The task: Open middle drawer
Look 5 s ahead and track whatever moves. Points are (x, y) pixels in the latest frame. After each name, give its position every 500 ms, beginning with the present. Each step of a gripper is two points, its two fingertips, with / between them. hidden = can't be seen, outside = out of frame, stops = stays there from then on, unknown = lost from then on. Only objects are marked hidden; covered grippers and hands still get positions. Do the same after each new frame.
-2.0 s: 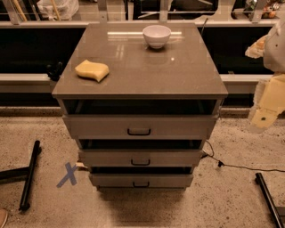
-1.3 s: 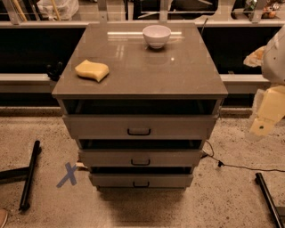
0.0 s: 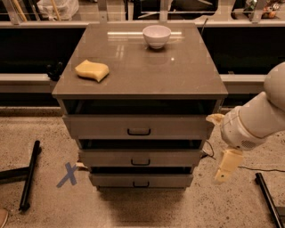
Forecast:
robot gripper: (207, 118)/(216, 182) (195, 137)/(204, 192) (184, 149)/(191, 197) (183, 152)/(190, 198) (180, 150)/(187, 195) (176, 146)/(182, 189) (174, 145)/(178, 184) (172, 145)/(173, 176) (172, 147)/(171, 168) (171, 148)/(171, 162) (171, 149)/(171, 162)

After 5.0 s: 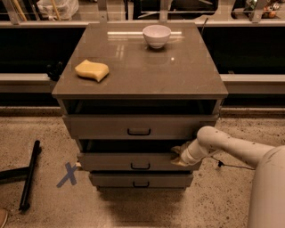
grey drawer with black handle: (140, 156) (140, 158) (140, 159) (140, 159) (140, 160) (140, 163) (140, 166) (140, 168) (140, 170) stops
robot gripper: (171, 149)/(171, 162) (171, 153)/(171, 167) (172, 149)/(174, 176) (173, 147)/(175, 186) (169, 155)/(173, 188) (170, 162)/(172, 185) (171, 169)/(171, 183) (171, 174)/(172, 187) (170, 177)/(172, 190) (171, 179)/(172, 193) (172, 176)/(178, 205)

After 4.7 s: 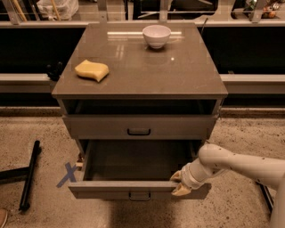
grey drawer with black handle: (140, 171) (140, 171) (140, 173) (140, 175) (140, 178) stops
robot gripper: (171, 179)/(172, 193) (173, 174)/(181, 211) (174, 178)/(182, 215) (173, 186)/(178, 212) (173, 194)/(175, 208) (173, 192)/(179, 219) (173, 181)/(186, 226) (179, 172)/(190, 221) (190, 158)/(198, 210) (194, 152)/(202, 204) (196, 151)/(204, 201)

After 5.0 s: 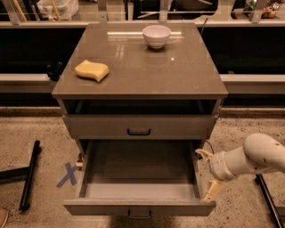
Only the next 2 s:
robot gripper: (196, 151)/(204, 201) (214, 138)/(218, 190) (232, 125)/(232, 179) (238, 113)/(236, 167) (244, 102)/(241, 156)

